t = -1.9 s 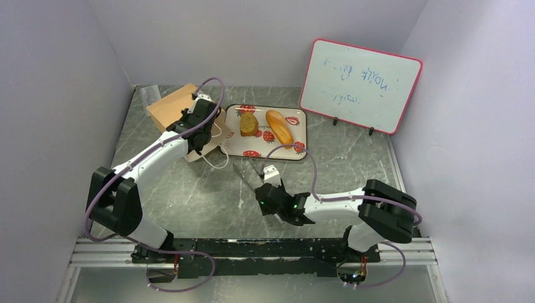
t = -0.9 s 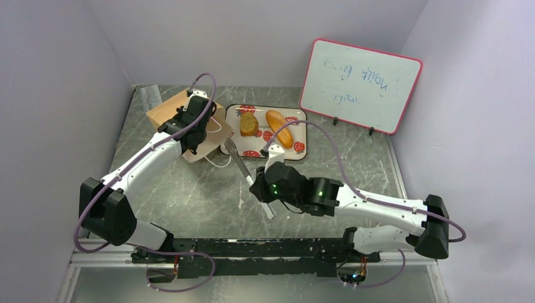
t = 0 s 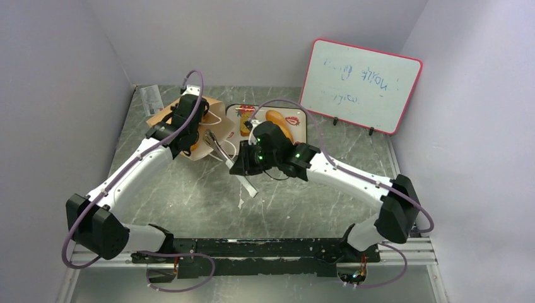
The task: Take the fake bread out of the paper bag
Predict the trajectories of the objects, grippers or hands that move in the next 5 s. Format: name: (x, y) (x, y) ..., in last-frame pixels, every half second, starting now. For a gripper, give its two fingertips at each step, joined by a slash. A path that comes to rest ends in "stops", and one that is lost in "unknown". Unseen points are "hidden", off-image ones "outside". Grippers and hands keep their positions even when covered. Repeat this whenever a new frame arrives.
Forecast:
metal tongs with white handle: (231, 163) (228, 163) (227, 166) (227, 166) (229, 166) (232, 165) (231, 164) (224, 163) (220, 163) (217, 164) (216, 165)
robot's left gripper: (180, 126)/(182, 126) (188, 136)/(191, 136) (191, 138)/(194, 138) (192, 138)/(194, 139) (193, 139)/(196, 139) (194, 139)/(196, 139) (195, 139)/(197, 140) (197, 140)/(200, 141) (199, 140)/(201, 141) (200, 140)/(205, 141) (191, 149)/(207, 151)
robot's right gripper: (232, 171)/(236, 171) (224, 176)/(229, 176) (226, 171)/(232, 172) (227, 170)/(234, 172) (226, 170)/(232, 172) (234, 169)/(241, 171) (231, 170)/(238, 172) (223, 166)/(229, 169) (220, 168)/(226, 171) (215, 166)/(221, 170) (218, 171)/(219, 172)

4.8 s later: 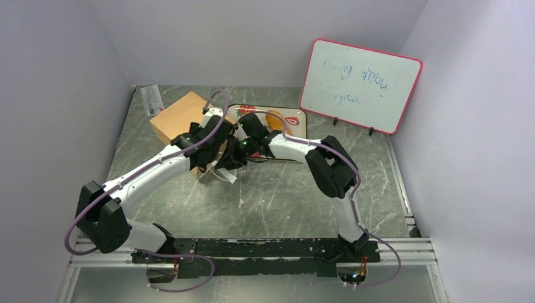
brown paper bag: (192, 132) (195, 133) (198, 135) (204, 132) (212, 128) (218, 128) (221, 130) (195, 138) (179, 137) (182, 140) (190, 142)
metal tongs with white handle: (215, 165) (218, 165) (223, 166) (226, 166) (230, 166) (234, 165) (237, 162) (252, 162) (252, 162) (248, 161) (236, 165)
long braided bread: hidden hidden hidden hidden hidden hidden (222, 144) (195, 148) hidden hidden hidden
robot's left gripper: (194, 145)/(207, 147) (190, 150)/(212, 154) (192, 157)/(213, 162) (200, 154)/(206, 155) (206, 146)/(209, 146) (209, 139)/(212, 140) (202, 137)/(205, 138) (165, 139)/(168, 139) (175, 145)/(177, 145) (178, 150)/(181, 150) (179, 149)/(182, 149)
robot's right gripper: (217, 169)/(219, 170) (220, 172)/(222, 173) (222, 171)/(224, 172) (225, 171)/(227, 173) (228, 168)/(231, 169) (236, 167)/(238, 168) (236, 162)/(239, 162) (251, 166)/(254, 167) (252, 165)/(255, 167) (253, 162)/(256, 163) (236, 170)/(239, 171)

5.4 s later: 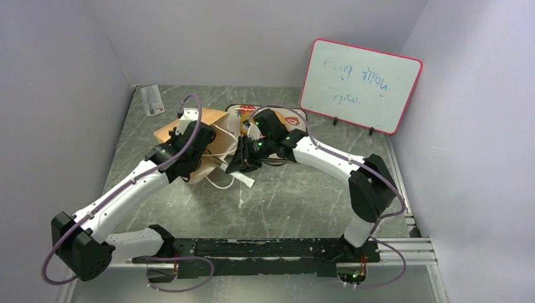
metal tongs with white handle: (227, 168) (229, 171) (229, 172) (232, 172) (229, 172) (223, 171) (219, 171) (228, 172) (243, 178) (261, 188) (275, 192)
long braided bread: hidden hidden hidden hidden hidden hidden hidden hidden hidden (228, 161) (241, 158)
robot's left gripper: (179, 147)/(181, 147) (188, 151)/(191, 151) (193, 153)/(195, 153) (193, 153)/(196, 153) (193, 154)/(196, 154) (195, 155)/(197, 155) (196, 155)/(199, 155) (198, 154)/(200, 154) (196, 154)/(198, 154) (191, 155)/(194, 155) (181, 149)/(183, 149)
robot's right gripper: (227, 172)/(231, 173) (229, 174)/(232, 176) (229, 176)/(235, 178) (233, 174)/(238, 177) (230, 175)/(236, 178) (223, 172)/(228, 177) (218, 172)/(223, 177) (223, 175)/(225, 176) (245, 182)/(248, 183) (263, 191)/(266, 192) (279, 201)/(282, 202)

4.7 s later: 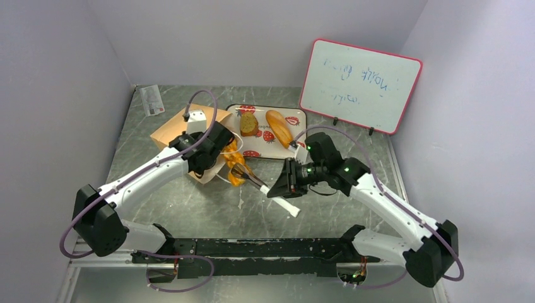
metal tongs with white handle: (266, 190) (281, 194) (277, 182) (255, 164) (248, 159) (248, 166) (246, 173) (244, 179) stops
long braided bread: (233, 161) (246, 157) (254, 146) (240, 136) (234, 128) stops
robot's left gripper: (189, 152)/(191, 152) (177, 146)/(179, 146) (174, 147)/(177, 147) (173, 147)/(176, 147) (173, 149)/(176, 148) (174, 149)/(177, 149) (174, 149)/(177, 149) (175, 150)/(177, 150) (175, 152)/(177, 151) stops
robot's right gripper: (269, 195)/(273, 196) (285, 199)/(288, 201) (281, 187)/(285, 188) (256, 167)/(259, 168) (247, 161)/(251, 163) (247, 165)/(255, 169) (252, 165)/(260, 169) (242, 180)/(257, 179) (239, 187)/(252, 183) stops

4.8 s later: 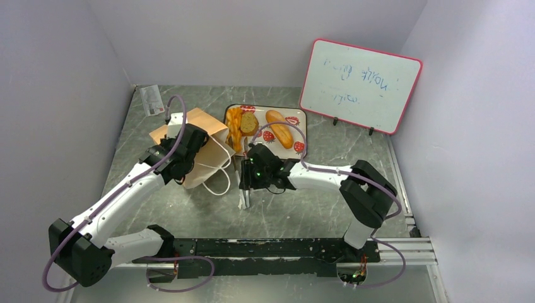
metal tongs with white handle: (243, 179) (241, 178) (243, 177) (247, 176) (251, 176) (254, 174) (260, 166) (262, 165) (256, 172) (239, 171) (225, 164)
robot's right gripper: (240, 187)/(251, 186) (232, 179)/(246, 177) (238, 179)/(249, 177) (240, 174)/(251, 173) (245, 175)/(255, 174) (251, 175)/(261, 174) (258, 163)/(266, 163) (256, 166)/(263, 165) (249, 173)/(255, 172) (234, 171)/(240, 170) (223, 163)/(228, 164)

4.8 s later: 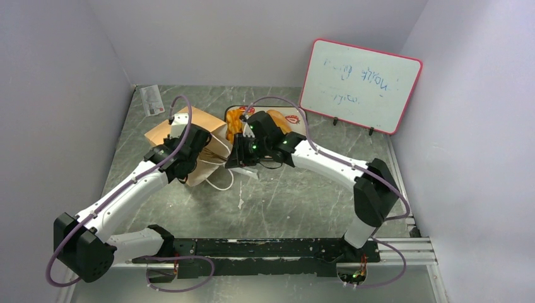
brown paper bag: (189, 145) (188, 144) (187, 143) (186, 142) (186, 142) (183, 141) (181, 141) (181, 141) (180, 140) (177, 138) (175, 137)
metal tongs with white handle: (228, 165) (218, 163) (210, 161) (205, 159) (203, 160) (201, 161) (210, 163) (223, 167) (242, 166) (264, 162) (278, 158)
striped croissant: hidden hidden hidden hidden hidden hidden hidden (196, 158) (206, 155) (226, 149) (243, 144)
robot's left gripper: (177, 155)/(179, 155) (178, 154)/(181, 153) (180, 154)/(183, 153) (182, 155)/(185, 155) (183, 155)/(186, 155) (184, 155)/(187, 155) (183, 156)/(186, 156) (185, 157)/(187, 157) (181, 153)/(184, 152) (176, 150)/(178, 149) (169, 146)/(172, 146)
robot's right gripper: (226, 166)/(231, 166) (215, 161)/(221, 163) (210, 160)/(217, 165) (205, 157)/(211, 164) (206, 159)/(211, 167) (200, 158)/(206, 168) (204, 163)/(206, 165) (226, 166)/(227, 168) (238, 163)/(239, 165) (262, 160)/(263, 162) (277, 156)/(279, 158)

